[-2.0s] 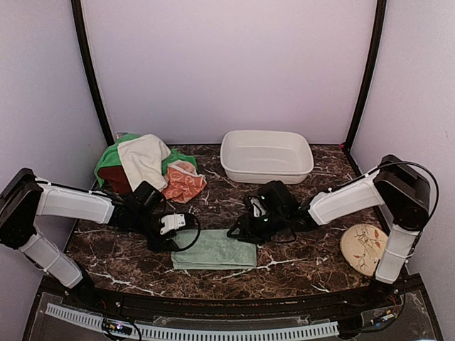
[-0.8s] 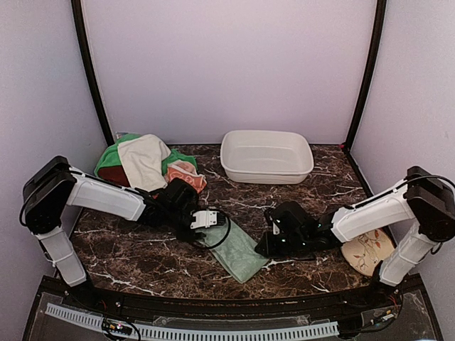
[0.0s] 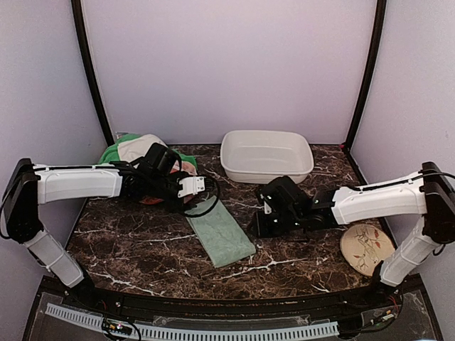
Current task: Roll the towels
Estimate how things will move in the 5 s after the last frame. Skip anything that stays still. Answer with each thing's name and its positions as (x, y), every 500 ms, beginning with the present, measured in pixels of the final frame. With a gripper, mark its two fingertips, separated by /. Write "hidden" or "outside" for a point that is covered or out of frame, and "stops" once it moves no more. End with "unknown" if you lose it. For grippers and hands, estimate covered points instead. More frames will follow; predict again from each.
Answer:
robot's left gripper: (192, 187)/(194, 206) (184, 207)/(188, 220) (197, 189)/(203, 202) (188, 172)/(194, 187) (208, 242)/(205, 259) (209, 258)/(205, 272) (208, 258)/(207, 263) (205, 252)/(204, 256) (202, 253)/(202, 256) stops
robot's right gripper: (248, 230)/(253, 230) (237, 249)/(240, 248) (235, 259)/(241, 257) (228, 210)/(232, 210) (225, 212)/(227, 212) (228, 207)/(231, 208) (250, 200)/(263, 193) (231, 282)/(236, 260) (224, 274)/(224, 256) (222, 267)/(222, 254) (222, 257)/(222, 255)

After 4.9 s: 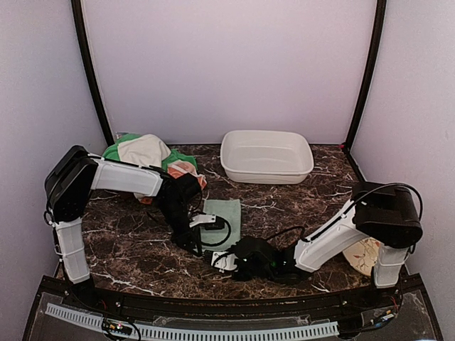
robot's left gripper: (200, 252)/(200, 255) (187, 233)/(187, 243) (202, 238)/(199, 250) (207, 241)/(206, 251) (210, 239)/(211, 240) (214, 242)/(214, 243) (214, 242)/(214, 242) (213, 241)/(214, 242) (199, 232)/(200, 238) (185, 223)/(186, 234) (209, 233)/(208, 246)
robot's right gripper: (221, 258)/(222, 253) (222, 260)/(222, 259) (222, 255)/(222, 254) (222, 256)/(222, 255) (224, 257)/(226, 253) (237, 241)/(243, 230) (236, 270)/(236, 256) (228, 253)/(227, 242) (224, 247)/(225, 245) (223, 242)/(223, 241) (222, 243)/(222, 243)

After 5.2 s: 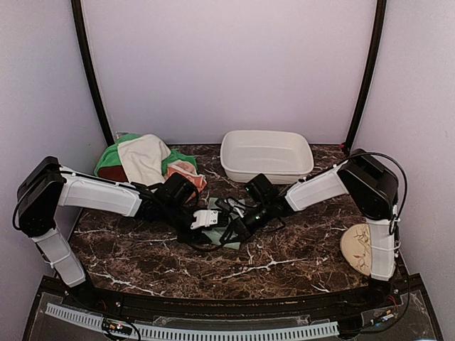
mint green towel: (224, 224) (223, 224) (222, 224) (216, 231) (215, 231) (215, 230) (215, 229) (216, 228) (219, 228) stops
robot's left gripper: (211, 229)/(210, 242) (214, 235)/(214, 241) (213, 239)/(213, 240) (207, 246)/(207, 247) (207, 245)/(207, 246) (207, 245)/(207, 245) (204, 241)/(205, 243) (177, 219)/(178, 228) (203, 235)/(200, 248) (212, 232)/(211, 243) (216, 234)/(216, 237)
robot's right gripper: (222, 243)/(222, 242) (223, 242)/(224, 242) (233, 236)/(237, 232) (253, 223)/(276, 202) (238, 269)/(240, 244) (220, 257)/(217, 241) (218, 250)/(218, 247) (219, 246)/(219, 244) (223, 243)/(223, 242) (224, 244)/(224, 243) (229, 244)/(234, 237)

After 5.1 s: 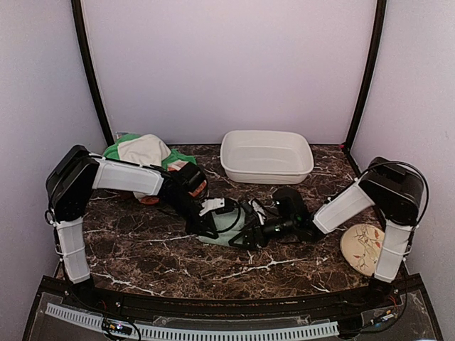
mint green towel: (222, 227) (217, 236) (216, 237) (215, 235) (213, 230) (213, 229) (213, 230) (213, 231) (212, 230) (210, 236) (209, 233)
robot's left gripper: (216, 235)/(216, 238) (210, 247)/(210, 248) (210, 245)/(210, 246) (210, 245)/(210, 246) (208, 240)/(208, 244) (180, 214)/(182, 229) (193, 223)/(191, 244) (207, 232)/(206, 238) (208, 233)/(208, 235) (206, 240)/(206, 241) (206, 239)/(206, 240)
robot's right gripper: (230, 245)/(237, 234) (269, 201)/(291, 185) (239, 261)/(243, 233) (221, 262)/(217, 243) (217, 249)/(217, 243) (217, 243)/(217, 239) (213, 239)/(214, 237) (214, 238)/(215, 237) (234, 233)/(239, 226) (231, 251)/(236, 229) (218, 254)/(214, 237)

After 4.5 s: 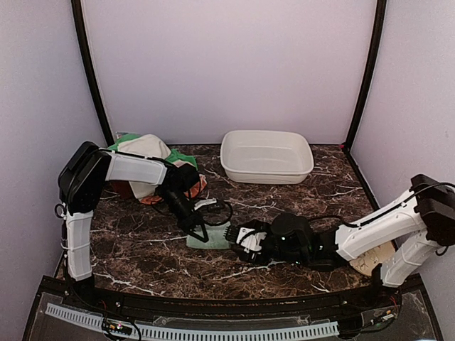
mint green towel: (210, 237) (209, 233) (208, 230) (208, 227) (211, 227) (210, 227) (209, 226) (214, 212) (207, 180) (197, 163) (197, 164)
robot's left gripper: (206, 240)/(206, 241) (206, 239)/(206, 240) (200, 231)/(201, 240) (173, 212)/(175, 229) (204, 213)/(200, 240) (208, 215)/(204, 236) (209, 214)/(206, 230) (211, 215)/(211, 220) (202, 164)/(203, 168) (204, 172)/(205, 174) (205, 175)/(204, 176)
robot's right gripper: (232, 248)/(238, 226) (219, 255)/(215, 238) (213, 241)/(213, 233) (214, 234)/(215, 230) (214, 229)/(215, 227) (213, 230)/(214, 230) (214, 222)/(214, 224) (219, 213)/(220, 218) (259, 148)/(273, 144) (215, 183)/(229, 164) (213, 183)/(220, 165)

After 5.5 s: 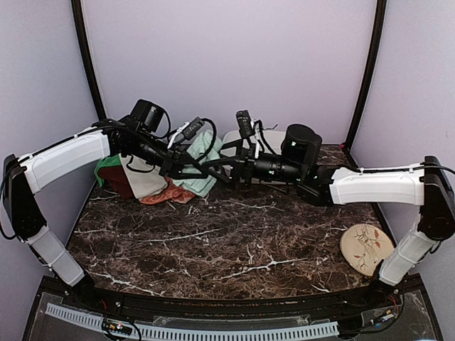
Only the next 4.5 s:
mint green towel: (198, 164) (198, 163) (203, 164) (207, 168) (207, 172) (209, 170) (220, 155) (230, 142) (236, 142) (239, 144)
robot's left gripper: (207, 174)/(207, 176) (207, 174)/(207, 176) (208, 174)/(202, 184) (200, 162)/(196, 172) (203, 163)/(197, 174) (208, 174)/(208, 176) (216, 158)/(218, 160) (227, 143)/(230, 145) (231, 144)/(234, 146) (234, 147)/(237, 149)
robot's right gripper: (202, 170)/(210, 152) (199, 157)/(202, 155) (207, 159)/(207, 158) (212, 161)/(212, 160) (211, 164)/(211, 163) (211, 163)/(211, 162) (244, 141)/(259, 137) (275, 143)/(293, 141) (264, 161)/(279, 158) (272, 149)/(289, 149)

